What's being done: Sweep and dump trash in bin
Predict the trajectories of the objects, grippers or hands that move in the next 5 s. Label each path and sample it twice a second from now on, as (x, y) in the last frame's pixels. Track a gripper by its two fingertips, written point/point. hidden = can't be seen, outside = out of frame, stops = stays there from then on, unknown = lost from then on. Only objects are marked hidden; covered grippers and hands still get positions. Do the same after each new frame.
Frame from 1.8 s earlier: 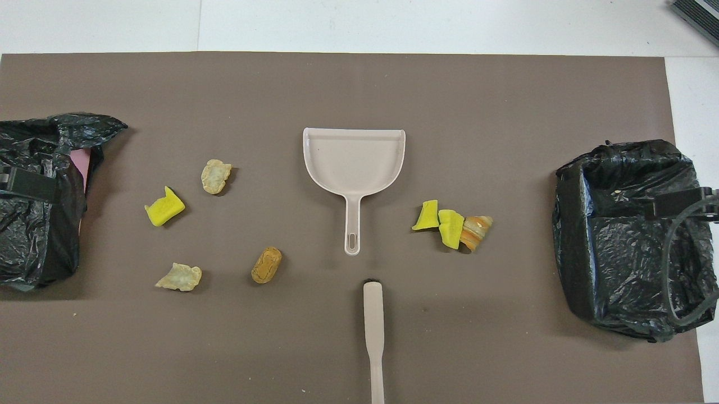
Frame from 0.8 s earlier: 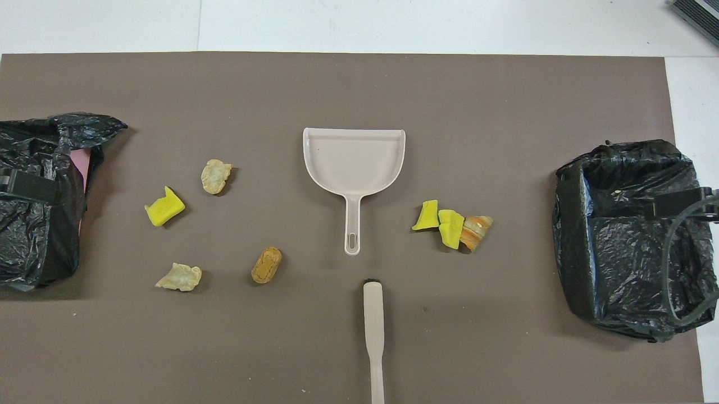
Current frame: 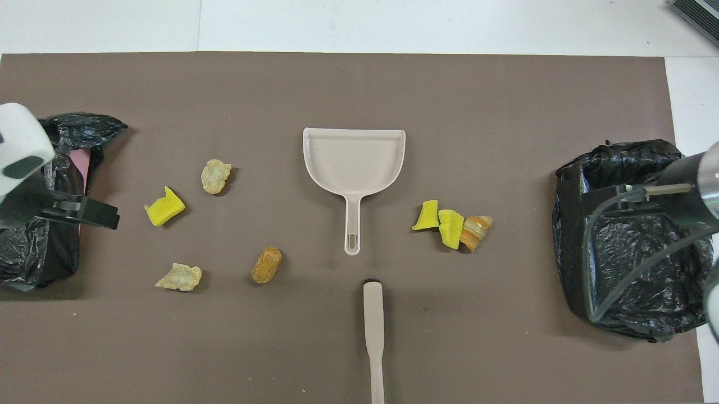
beige dustpan: (354, 171) (354, 171) (354, 171) (354, 171) (354, 171) (354, 171) (351, 172) (360, 139) (392, 150) (389, 191) (373, 211)
beige hand brush: (374, 343) (374, 343) (374, 343) (374, 343) (374, 343) (374, 343) (374, 343) (368, 346) (325, 313) (249, 265) (178, 268)
robot's left gripper: (113, 221)/(54, 213) (197, 238)/(147, 228) (256, 261)/(212, 251) (324, 303)/(282, 295) (372, 348)/(330, 336) (391, 374)/(350, 361) (388, 374)/(355, 366) (371, 372)/(360, 369) (333, 338)/(321, 338) (260, 282)/(247, 285) (180, 283)/(166, 285)
robot's right gripper: (651, 207)/(587, 209) (537, 193)/(482, 193) (449, 194)/(402, 191) (403, 207)/(360, 205) (386, 212)/(345, 212) (373, 219)/(339, 221) (364, 222)/(350, 223) (396, 190)/(383, 196) (460, 178)/(453, 191) (463, 194)/(461, 208) (446, 207)/(444, 222)

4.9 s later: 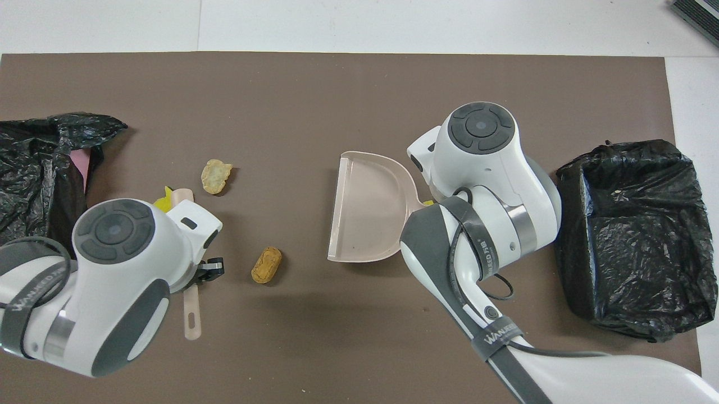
beige dustpan: (377, 209) (355, 222) (346, 228) (340, 230) stops
beige hand brush: (188, 259) (137, 307) (158, 311) (209, 301) (275, 282) (288, 253) (208, 209) (126, 203) (129, 210) (183, 215) (247, 238)
pale bread wedge: hidden (180, 277) (196, 273) (239, 259) (305, 237) (326, 230) (321, 231) (324, 230) (324, 230) (324, 230) (336, 228)
pale bread chunk: (216, 176) (216, 176) (216, 176) (216, 176) (216, 176) (216, 176) (216, 176) (216, 176) (216, 176) (230, 177) (282, 188)
brown nugget: (266, 265) (266, 265) (266, 265) (282, 263) (319, 258) (341, 259) stops
large yellow sponge scrap: (165, 208) (165, 208) (165, 208) (165, 208) (165, 208) (165, 208) hidden (165, 208) (172, 207) (212, 210) (273, 223)
robot's left gripper: (195, 279)/(181, 282) (142, 325)/(128, 329) (160, 335)/(147, 338) (217, 319)/(205, 322) (296, 301)/(285, 303) (308, 276)/(297, 277) (220, 222)/(208, 225) (124, 221)/(112, 222) (132, 234)/(121, 234) (187, 233)/(176, 233) (252, 254)/(242, 252)
robot's right gripper: (447, 207)/(446, 221) (424, 221)/(422, 236) (409, 233)/(406, 247) (402, 235)/(399, 249) stops

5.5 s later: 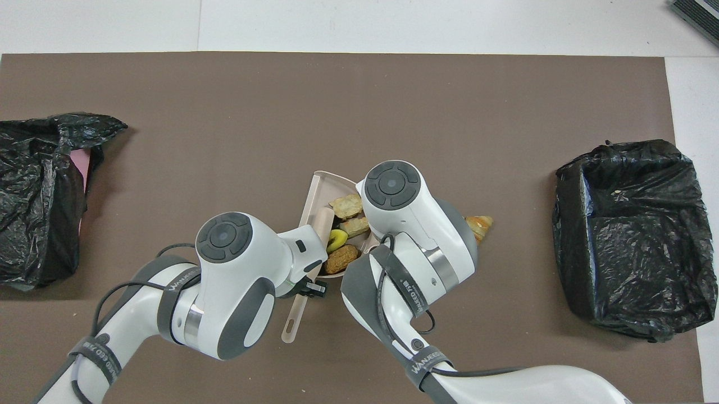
beige dustpan: (337, 228) (337, 228) (342, 220) (385, 192) (508, 182) (641, 221) (691, 250) (696, 260) (701, 263) (686, 256) (576, 210)
beige hand brush: (311, 270) (286, 254) (254, 238) (267, 254) (312, 302) (330, 320) stops
pale bread wedge: (355, 226) (353, 227) (358, 220) (401, 196) (524, 189) (660, 226) (681, 229) (640, 214) (604, 202) (604, 202) hidden
pale bread chunk: (348, 205) (348, 205) (354, 198) (399, 171) (523, 161) (655, 198) (695, 234) (664, 244) (631, 241) (636, 241) hidden
brown nugget: (343, 259) (343, 259) (346, 251) (384, 226) (503, 222) (647, 263) (692, 289) (667, 291) (637, 286) stops
large yellow sponge scrap: (336, 239) (317, 237) (320, 223) (359, 193) (477, 182) (617, 228) (659, 262) (635, 270) (610, 270) stops
robot's left gripper: (311, 290)/(300, 287) (291, 274)/(281, 273) (259, 258)/(248, 258) (274, 268)/(262, 270) (322, 321)/(311, 322) (344, 337)/(320, 341) (302, 268)/(260, 277) (237, 206)/(194, 213) (158, 184)/(110, 186) (118, 175)/(65, 176) (88, 179)/(29, 180)
robot's right gripper: (402, 238)/(399, 251) (402, 238)/(399, 252) (402, 238)/(399, 251) (447, 209)/(441, 223) (595, 217)/(587, 232) outside outside outside outside outside (653, 269)/(637, 283)

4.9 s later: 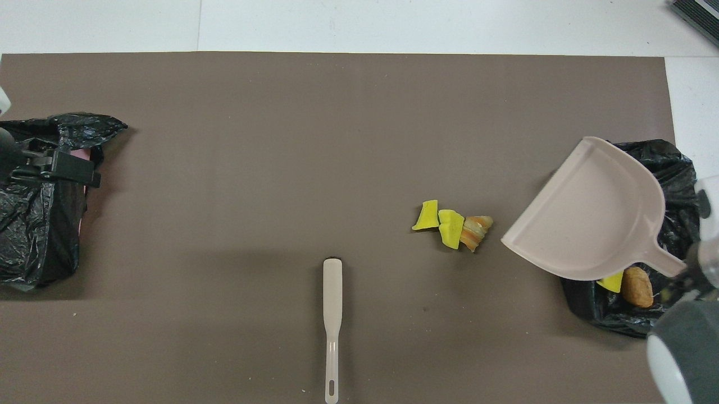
beige dustpan: (597, 215) (492, 182) (395, 144) (344, 142) (334, 147) stops
beige hand brush: (333, 323) (333, 323) (333, 323) (333, 323) (333, 323) (333, 323) (333, 323) (333, 323) (333, 323) (335, 323) (374, 315)
robot's left gripper: (93, 179)/(35, 180) (77, 183)/(17, 184) (69, 194)/(7, 191) (68, 196)/(6, 192) (70, 198)/(7, 194) (75, 198)/(13, 194) (160, 181)/(103, 177) (244, 169)/(194, 167) (306, 175)/(260, 175) (331, 180)/(287, 182) (357, 200)/(316, 201)
robot's right gripper: (691, 267)/(677, 283) (528, 257)/(508, 262) (411, 208)/(395, 209) (344, 201)/(329, 201) (342, 200)/(326, 200) (354, 207)/(311, 209) (352, 305)/(305, 310) (360, 365)/(317, 371) (357, 368)/(326, 372) (346, 367)/(334, 368) (379, 360)/(366, 362)

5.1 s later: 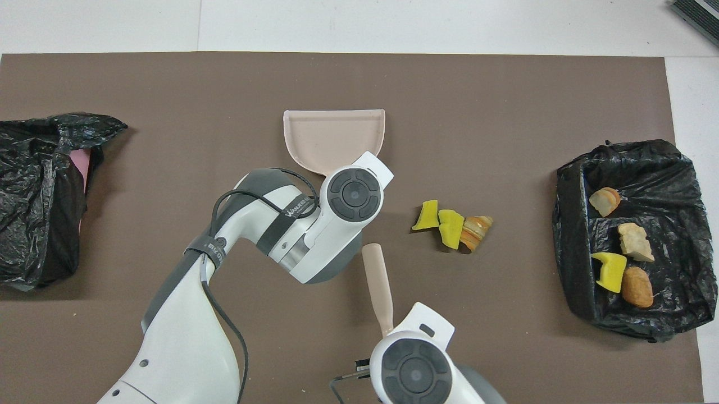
beige dustpan: (334, 151) (334, 151) (334, 151) (334, 151) (324, 144) (311, 146) (303, 150) (304, 152) (300, 164) (301, 184) (331, 210)
beige hand brush: (384, 313) (486, 281) (531, 247) (527, 234) (493, 244) (491, 244) (505, 261) (485, 265) (472, 267) (475, 262) (455, 257)
yellow sponge scrap: (427, 217) (427, 217) (427, 217) (427, 217) (423, 216) (410, 213) (407, 212) (407, 212) (407, 212) (407, 212) (400, 211)
yellow sponge scrap: (451, 228) (451, 228) (451, 228) (451, 228) (443, 232) (425, 234) (421, 235) (421, 235) (421, 235) (421, 235) (409, 234)
striped croissant piece: (475, 231) (475, 231) (475, 231) (475, 231) (465, 238) (450, 241) (447, 241) (447, 241) (446, 241) (446, 241) (435, 241)
robot's left gripper: (360, 203)/(320, 204) (356, 197)/(315, 199) (357, 198)/(316, 204) (347, 203)/(323, 206) (317, 189)/(303, 186) (284, 198)/(271, 191) (268, 203)/(255, 194) (270, 206)/(258, 197) (251, 206)/(243, 195) (224, 201)/(221, 186) (266, 219)/(265, 204)
robot's right gripper: (400, 359)/(387, 362) (514, 330)/(500, 332) (558, 284)/(544, 285) (542, 273)/(529, 274) (505, 282)/(493, 283) (490, 284)/(477, 284) (521, 309)/(508, 309) (488, 308)/(476, 307) (481, 310)/(468, 310) (487, 305)/(475, 304) (460, 300)/(448, 300)

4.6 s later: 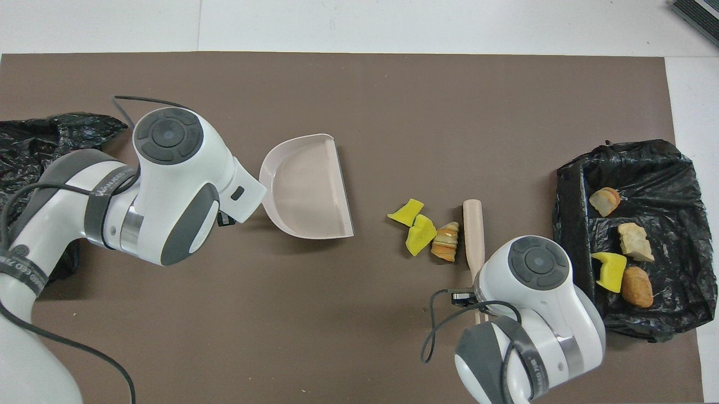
beige dustpan: (301, 189) (332, 212) (337, 220) (335, 219) (305, 190) (241, 163) (138, 162) (45, 179) (5, 181) hidden hidden
beige hand brush: (476, 260) (446, 258) (411, 263) (394, 275) (415, 307) (384, 320) (369, 322) stops
yellow sponge scrap: (407, 212) (392, 210) (359, 208) (327, 200) (293, 171) (231, 143) (131, 138) (49, 155) hidden hidden hidden
yellow sponge scrap: (421, 235) (403, 232) (378, 225) (355, 213) (331, 189) (268, 163) (163, 163) (65, 181) (10, 183) hidden (5, 182)
striped croissant piece: (446, 241) (424, 242) (377, 244) (335, 239) (304, 210) (242, 185) (139, 185) (56, 202) hidden hidden (2, 211)
robot's left gripper: (233, 203)/(231, 189) (273, 225)/(272, 210) (283, 240)/(282, 225) (272, 234)/(270, 219) (240, 206)/(238, 192) (168, 175)/(167, 159) (50, 170)/(50, 153) outside outside outside outside
robot's right gripper: (486, 304)/(473, 304) (450, 301)/(438, 301) (388, 309)/(377, 308) (419, 323)/(406, 324) (440, 369)/(426, 370) (390, 373)/(376, 374) (377, 370)/(365, 371) (378, 367)/(362, 368) (392, 334)/(347, 335) (438, 252)/(392, 247) (498, 206)/(451, 200)

